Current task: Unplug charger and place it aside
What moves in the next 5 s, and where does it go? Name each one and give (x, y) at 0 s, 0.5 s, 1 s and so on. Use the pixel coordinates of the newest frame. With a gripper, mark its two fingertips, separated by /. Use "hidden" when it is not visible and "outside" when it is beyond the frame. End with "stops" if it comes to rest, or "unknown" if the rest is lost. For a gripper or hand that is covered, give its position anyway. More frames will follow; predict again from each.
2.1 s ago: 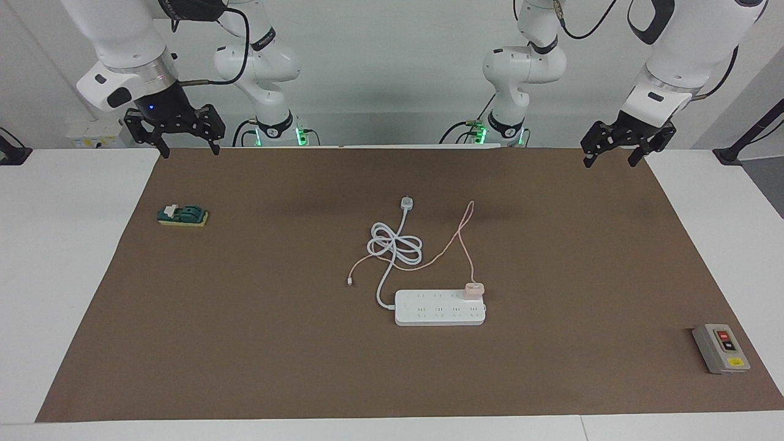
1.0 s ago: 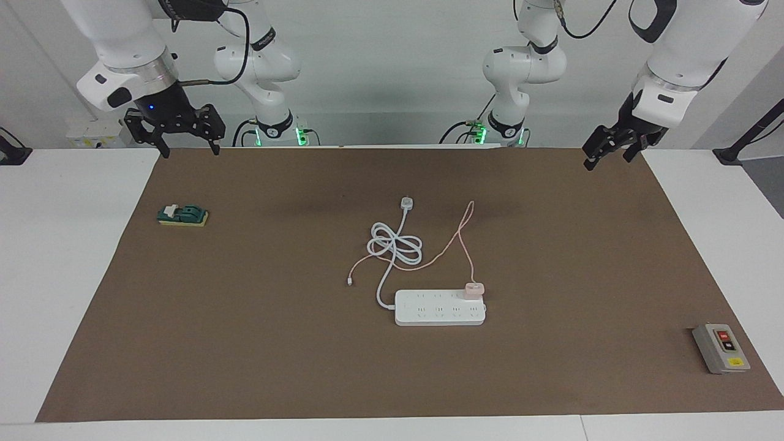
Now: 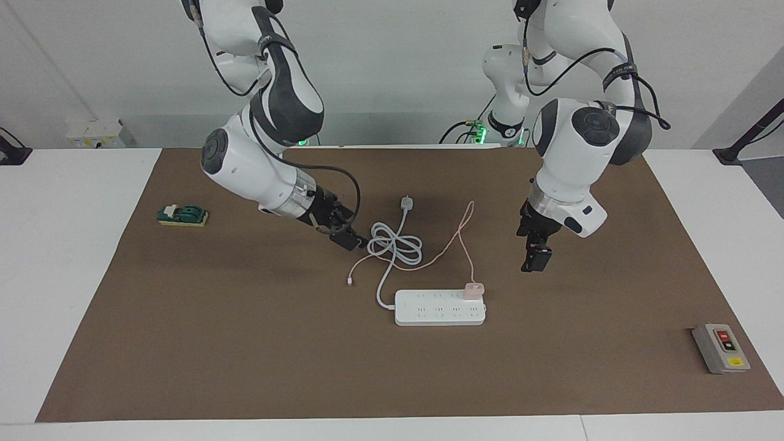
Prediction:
robot's left gripper: (527, 268)/(523, 236) (529, 289)/(516, 256) (511, 306)/(497, 273) (490, 306)/(478, 273) (480, 306)/(470, 273) (482, 309)/(472, 277) (483, 310)/(473, 278) (483, 312)/(473, 279) (477, 308)/(471, 286) (474, 300)/(471, 289) (475, 298)/(473, 288)
robot's right gripper: (349, 216)/(363, 242) (381, 250)/(389, 282) (397, 275)/(403, 309) (411, 288)/(417, 322) stops

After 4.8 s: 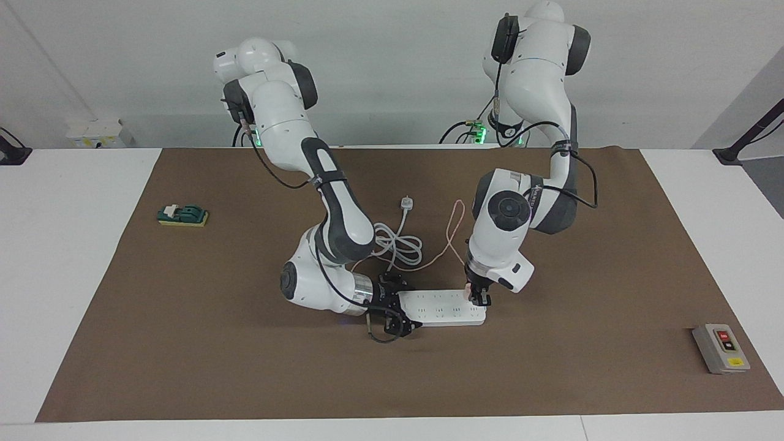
pink charger with cable: (474, 290) (480, 277) (490, 267) (554, 260) (584, 257) (602, 253) (588, 250) (571, 249) stops
robot's left gripper: (474, 300)/(472, 289) (485, 283)/(482, 272) (486, 274)/(488, 263) (545, 259)/(555, 253) (590, 249)/(601, 247) (593, 253)/(603, 253) (586, 248)/(595, 250) (565, 244)/(572, 247) (565, 242)/(576, 246) (576, 238)/(600, 247) (602, 216)/(631, 218)
robot's right gripper: (413, 292)/(419, 324) (413, 292)/(419, 324) (413, 292)/(419, 324) (417, 292)/(424, 324) (408, 290)/(415, 324) (371, 279)/(378, 314) (304, 252)/(313, 286) (244, 228)/(271, 247) (180, 206)/(222, 209) (148, 167)/(197, 164) (146, 149)/(194, 146)

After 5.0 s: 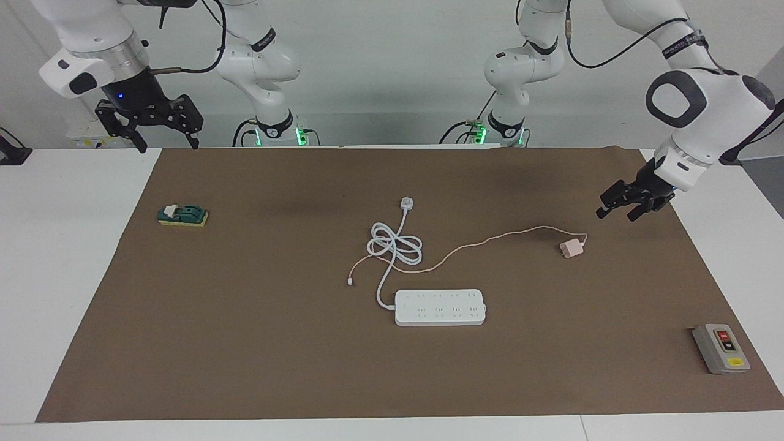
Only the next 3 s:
robot's left gripper: (602, 215)/(631, 217) (588, 184)/(622, 179) (584, 166)/(618, 161) (568, 176)/(605, 172) (577, 179)/(618, 181) (579, 179)/(619, 180) (582, 173)/(622, 173)

